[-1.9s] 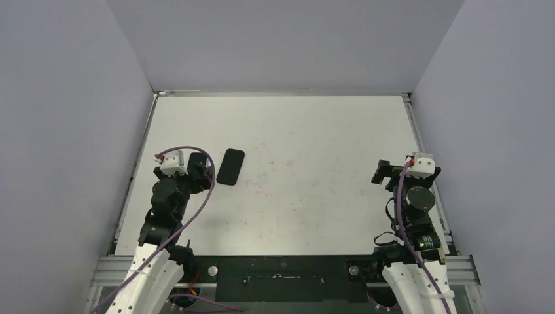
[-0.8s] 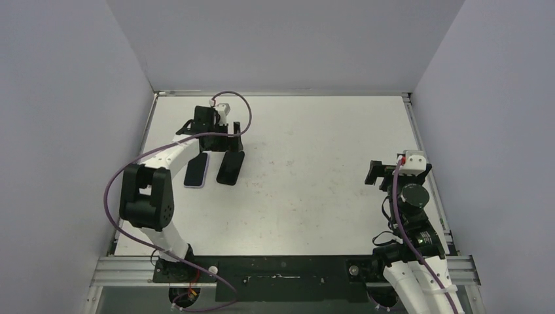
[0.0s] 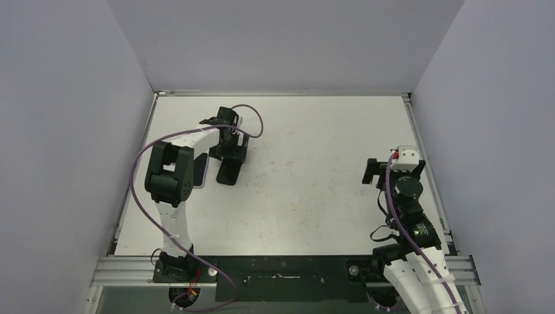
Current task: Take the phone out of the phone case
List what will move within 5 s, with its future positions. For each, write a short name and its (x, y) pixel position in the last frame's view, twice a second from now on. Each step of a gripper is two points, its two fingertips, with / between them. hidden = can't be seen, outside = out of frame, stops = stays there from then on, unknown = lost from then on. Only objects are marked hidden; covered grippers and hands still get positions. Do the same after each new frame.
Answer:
black phone: (231, 167) (232, 168) (252, 183) (264, 191) (268, 193) (271, 182) (276, 168) (274, 159) stops
black phone case: (231, 167) (232, 168) (252, 183) (264, 191) (268, 193) (271, 182) (276, 168) (274, 159) stops
robot's left gripper: (221, 159)/(242, 162) (228, 162)/(244, 164) (248, 179)/(263, 176) (258, 189)/(269, 179) (262, 190)/(272, 180) (259, 181)/(270, 172) (255, 157)/(266, 158) (263, 152)/(268, 156) (270, 153)/(271, 155) (268, 149)/(268, 149) (271, 153)/(272, 152)
robot's right gripper: (368, 162)/(400, 163) (360, 162)/(392, 160) (323, 173)/(348, 169) (277, 196)/(298, 190) (266, 194)/(276, 190) (270, 185)/(272, 184) (281, 166)/(283, 165) (279, 159)/(280, 158) (277, 160)/(278, 158) (272, 155)/(273, 153) (276, 158)/(283, 149)

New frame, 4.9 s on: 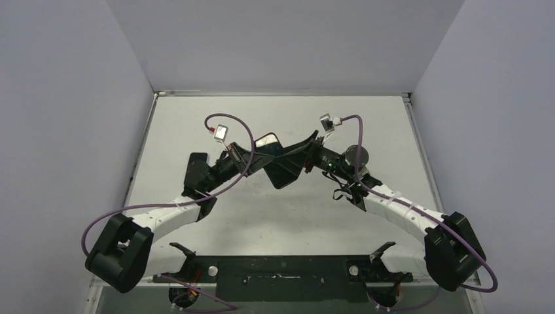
black phone: (275, 160) (258, 148) (257, 144) (256, 142) (255, 138) (255, 136) (254, 137) (255, 143) (260, 153) (263, 157) (263, 159)
black phone case: (275, 160) (258, 148) (257, 144) (256, 142) (255, 138) (255, 136) (254, 137) (255, 143) (260, 153) (263, 157) (263, 159)
robot's left gripper: (274, 156)/(274, 155) (254, 142)/(254, 142) (254, 142)/(254, 140) (254, 140)/(254, 139) (254, 135)/(253, 134) (253, 134)/(253, 133) (253, 135)/(253, 133) (253, 142)/(253, 141) (261, 148)/(261, 147) (263, 152)/(264, 153) (263, 155)/(264, 156)
robot's right gripper: (274, 157)/(281, 149) (281, 165)/(290, 156) (270, 167)/(276, 160) (269, 160)/(271, 158) (267, 157)/(269, 153) (266, 156)/(268, 152) (266, 159)/(268, 154) (272, 167)/(275, 161) (276, 185)/(279, 167) (275, 186)/(275, 172) (274, 185)/(274, 178)

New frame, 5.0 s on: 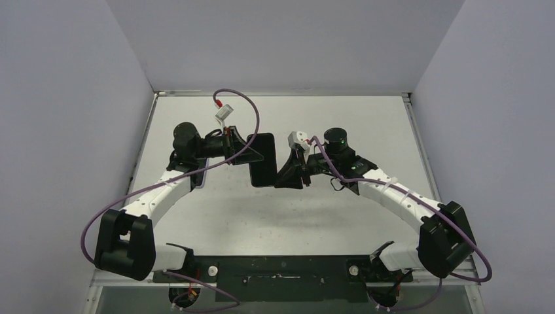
black phone: (263, 160) (264, 160) (264, 159) (265, 159) (265, 159) (265, 159) (266, 158) (266, 156) (263, 150) stops
black phone case: (263, 160) (264, 160) (264, 159) (265, 159) (265, 159) (265, 159) (266, 158) (266, 156) (263, 150) stops
robot's left gripper: (263, 155)/(264, 156) (266, 156)/(266, 156) (266, 157)/(266, 157) (266, 153)/(266, 154) (267, 154)/(267, 155) (267, 152)/(267, 153) (269, 152)/(269, 153) (268, 150)/(268, 151) (263, 144)/(264, 143) (260, 141)/(261, 140) (261, 139)/(261, 138)
robot's right gripper: (274, 184)/(274, 179) (273, 185)/(272, 183) (275, 188)/(274, 176) (275, 187)/(273, 177) (274, 186)/(273, 180) (272, 184)/(271, 178) (271, 180)/(271, 174) (273, 173)/(273, 170) (282, 165)/(288, 157) (284, 161)/(291, 159) (282, 162)/(287, 162)

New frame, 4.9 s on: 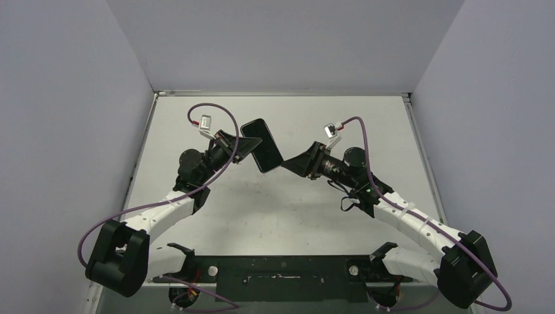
black phone: (262, 146) (263, 145) (264, 145) (264, 146) (264, 147) (263, 145) (263, 141) (263, 137) (268, 139) (275, 149) (275, 154)
black phone case: (262, 146) (263, 145) (264, 145) (264, 146) (264, 147) (263, 145) (263, 141) (263, 137) (268, 139) (275, 149) (275, 154)
robot's left gripper: (260, 139)/(261, 138) (263, 139)/(263, 138) (263, 139)/(263, 138) (263, 139)/(263, 139) (263, 140)/(263, 139) (262, 138)/(263, 137) (264, 134)/(264, 133) (264, 130)/(264, 129) (266, 129)/(266, 128) (276, 139)/(276, 139) (277, 155)/(277, 154)
robot's right gripper: (282, 163)/(287, 163) (281, 161)/(285, 162) (281, 161)/(285, 162) (281, 162)/(285, 162) (281, 162)/(286, 163) (281, 160)/(285, 161) (281, 157)/(284, 158) (281, 154)/(284, 155) (279, 152)/(282, 152) (277, 159)/(278, 159) (277, 168)/(278, 168)

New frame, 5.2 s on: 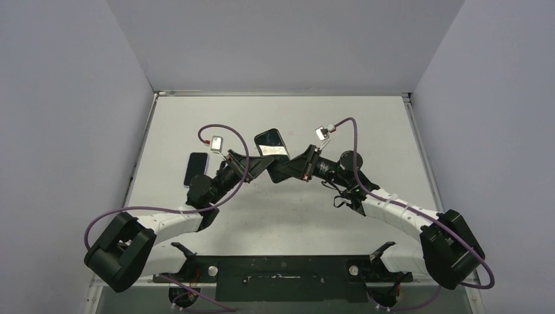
black phone: (275, 156) (276, 153) (274, 149) (274, 148) (275, 147) (277, 146) (282, 147) (292, 163) (317, 157) (315, 155) (314, 152)
black phone case: (275, 156) (276, 153) (274, 149) (274, 148) (275, 147) (277, 146) (281, 147) (276, 141) (285, 151) stops
robot's left gripper: (272, 158)/(273, 157) (263, 157)/(265, 158) (261, 164)/(265, 165) (263, 169)/(266, 169) (269, 166)/(272, 167) (274, 159)/(275, 159) (277, 159)/(277, 158) (273, 152)/(273, 152) (279, 160)/(280, 159) (280, 161)/(282, 160) (279, 158)/(286, 154)
robot's right gripper: (277, 166)/(278, 166) (277, 162)/(278, 163) (276, 159)/(277, 160) (276, 158)/(276, 159) (276, 157)/(277, 158) (276, 157)/(277, 158) (281, 159)/(282, 160) (295, 172)/(296, 173) (315, 165)/(317, 166) (314, 162)/(315, 163) (311, 158)/(315, 161)

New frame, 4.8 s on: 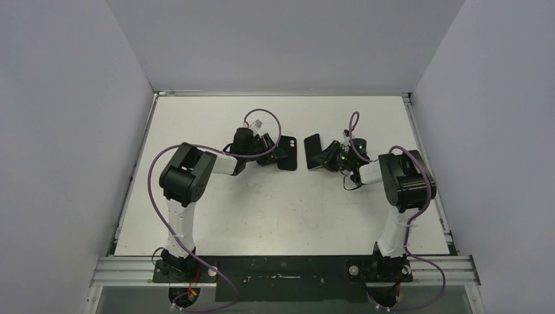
phone in lavender case: hidden hidden (197, 170) (197, 170) (197, 170) (199, 171) (219, 176) (241, 181) (256, 186) (263, 184) (271, 172)
robot's left gripper: (280, 158)/(286, 155) (267, 156)/(277, 151) (223, 158)/(241, 152) (184, 166)/(206, 159) (185, 169)/(207, 165) (190, 167)/(208, 166) (209, 175)/(226, 172) (237, 180)/(250, 173) (249, 186)/(259, 177) (253, 189)/(262, 179) (250, 178)/(260, 172)
robot's right gripper: (312, 158)/(315, 160) (310, 154)/(320, 159) (320, 160)/(340, 165) (337, 147)/(361, 149) (345, 147)/(371, 149) (342, 151)/(367, 155) (327, 162)/(348, 161) (285, 185)/(304, 176) (261, 194)/(278, 188) (258, 196)/(262, 195) (269, 186)/(271, 186)

